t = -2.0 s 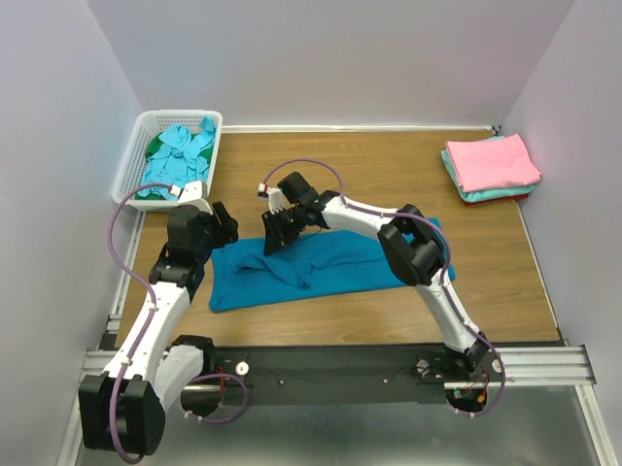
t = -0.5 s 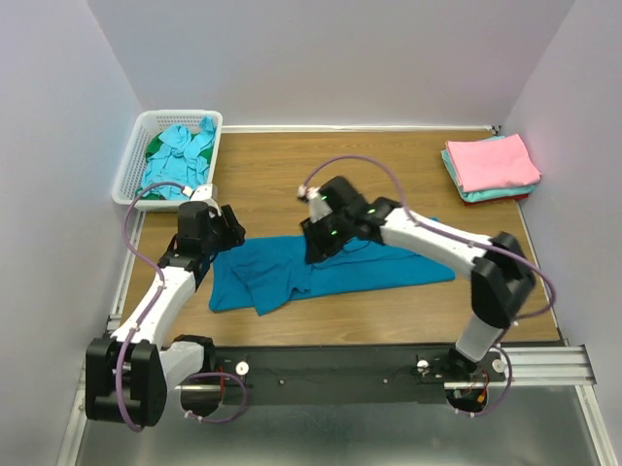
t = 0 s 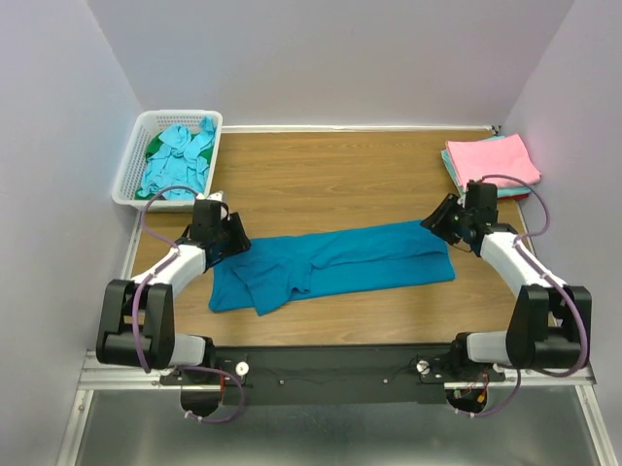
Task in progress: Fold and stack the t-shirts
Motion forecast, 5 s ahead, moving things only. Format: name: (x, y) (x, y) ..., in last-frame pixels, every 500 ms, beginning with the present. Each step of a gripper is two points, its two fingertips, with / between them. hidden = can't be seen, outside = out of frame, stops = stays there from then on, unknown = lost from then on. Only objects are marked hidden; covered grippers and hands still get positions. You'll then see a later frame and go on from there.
teal blue t-shirt: (328, 265) (331, 255) (341, 243) stops
robot's left gripper: (234, 247)/(249, 242) (232, 241)/(247, 235) (236, 220)/(251, 215) (244, 243)/(258, 238) (256, 275)/(269, 269) (260, 279)/(272, 273) (263, 281)/(275, 276) (267, 282)/(273, 279) (275, 282)/(277, 281) stops
robot's right gripper: (422, 223)/(431, 230) (438, 235)/(443, 244) (450, 224)/(455, 233) (379, 224)/(384, 228) (324, 260)/(329, 263) (317, 260)/(322, 264) (318, 261)/(318, 261) stops

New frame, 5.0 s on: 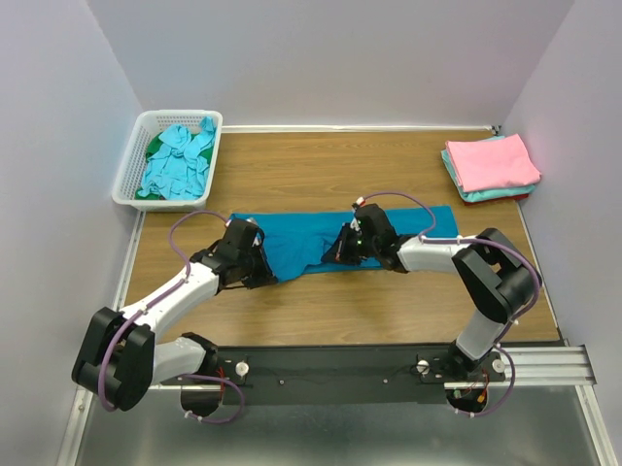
robot's left gripper: (277, 280)/(277, 280) (278, 286)/(278, 286) (281, 268)/(281, 268) (263, 254)/(263, 254) (262, 252)/(262, 252) (260, 249)/(260, 249) (249, 242)/(261, 236) (238, 238)/(260, 231) (207, 223)/(232, 217) stops
robot's right gripper: (323, 259)/(323, 259) (326, 260)/(326, 260) (318, 246)/(318, 246) (316, 240)/(316, 240) (314, 225)/(314, 225) (311, 227)/(311, 227) (313, 223)/(319, 223) (289, 230)/(301, 232) (281, 237)/(293, 241) (279, 237)/(291, 242) (272, 229)/(283, 234)

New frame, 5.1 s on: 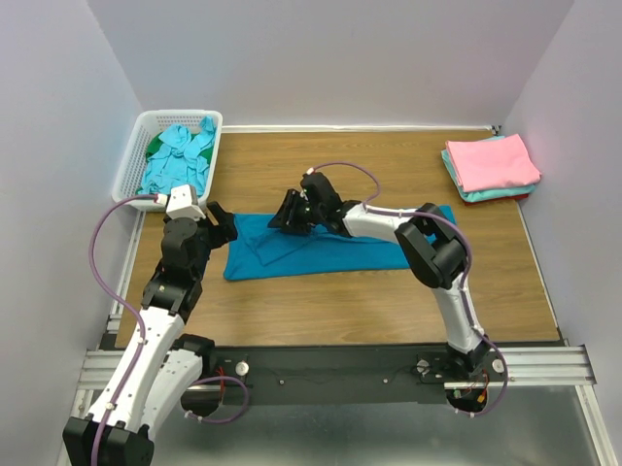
teal blue t-shirt: (342, 242) (342, 242) (342, 242) (343, 242) (344, 243) (347, 238) (360, 219) (378, 205) (377, 206) (364, 216) (334, 240)
robot's left gripper: (205, 220)/(230, 213) (213, 219)/(238, 214) (261, 243)/(281, 240) (256, 255)/(275, 248) (231, 234)/(252, 226) (179, 225)/(204, 214) (180, 225)/(204, 214) (180, 225)/(204, 214) (179, 224)/(204, 214) (180, 224)/(205, 214) (194, 221)/(225, 213)
robot's right gripper: (269, 227)/(280, 232) (271, 222)/(282, 226) (304, 225)/(310, 228) (320, 238)/(324, 241) (308, 235)/(314, 236) (266, 261)/(271, 260) (295, 183)/(302, 185) (353, 175)/(362, 177) (399, 249)/(405, 249) (357, 264)/(363, 264) (293, 281)/(303, 279)

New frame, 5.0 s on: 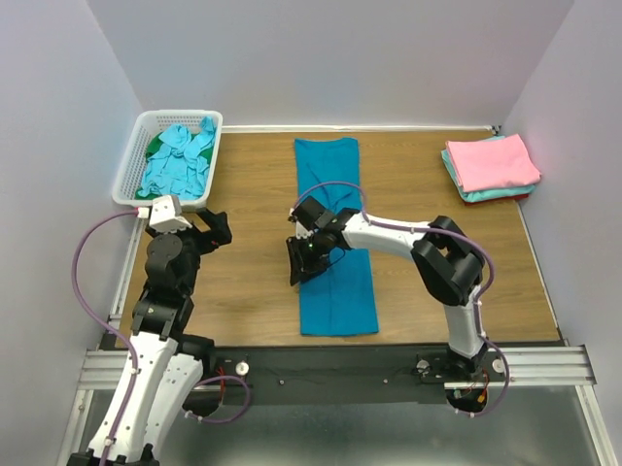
teal blue t-shirt: (334, 240) (334, 240) (334, 240) (334, 240) (334, 240) (334, 241) (334, 242) (333, 244) (330, 213) (329, 200) (328, 199)
robot's left gripper: (192, 221)/(224, 213) (234, 235)/(259, 229) (269, 274)/(293, 274) (279, 301)/(300, 303) (288, 318)/(306, 322) (295, 322)/(307, 325) (303, 327)/(310, 329) (306, 333)/(306, 333) (306, 272)/(306, 272) (297, 207)/(297, 207) (298, 205)/(298, 205)
robot's right gripper: (292, 283)/(302, 281) (356, 282)/(372, 282) (374, 320)/(387, 321) (368, 323)/(379, 324) (373, 324)/(373, 324) (373, 325)/(373, 325) (373, 323)/(373, 323) (374, 326)/(374, 326) (366, 267)/(366, 267) (366, 200)/(366, 200) (362, 202)/(362, 202)

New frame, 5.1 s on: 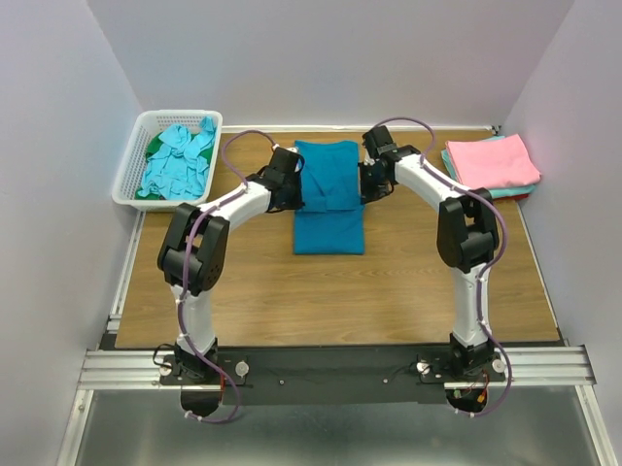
robot's left gripper: (299, 205)/(299, 205) (298, 209)/(306, 208) (320, 244)/(324, 244) (317, 255)/(321, 255) (306, 243)/(312, 242) (300, 262)/(303, 260) (271, 221)/(285, 216) (241, 211)/(262, 208) (222, 211)/(248, 208) stops
robot's right gripper: (362, 203)/(363, 203) (355, 200)/(356, 200) (330, 216)/(330, 216) (329, 167)/(331, 167) (332, 210)/(335, 211) (346, 255)/(348, 259) (333, 182)/(336, 187) (330, 196)/(333, 204) (311, 186)/(315, 195) (306, 189)/(310, 198) (280, 198)/(285, 207)

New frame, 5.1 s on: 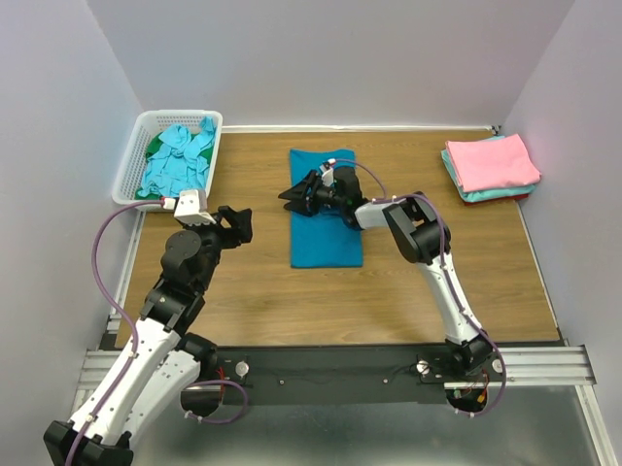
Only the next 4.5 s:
teal blue t-shirt: (325, 210) (325, 210) (326, 211) (327, 211) (327, 211) (327, 211) (327, 211) (327, 211) (327, 211) (325, 241)
robot's left gripper: (222, 211)/(248, 209) (225, 211)/(251, 210) (227, 212)/(253, 211) (246, 237)/(270, 234) (276, 250)/(300, 251) (282, 252)/(306, 253) (285, 258)/(306, 260) (291, 262)/(303, 263) (295, 266)/(303, 267) (300, 282)/(300, 282)
robot's right gripper: (279, 198)/(284, 207) (297, 201)/(303, 208) (330, 225)/(335, 233) (354, 227)/(368, 231) (362, 260)/(375, 261) (357, 262)/(370, 263) (360, 265)/(360, 265) (360, 265)/(360, 265) (360, 265)/(360, 265) (363, 283)/(363, 283)

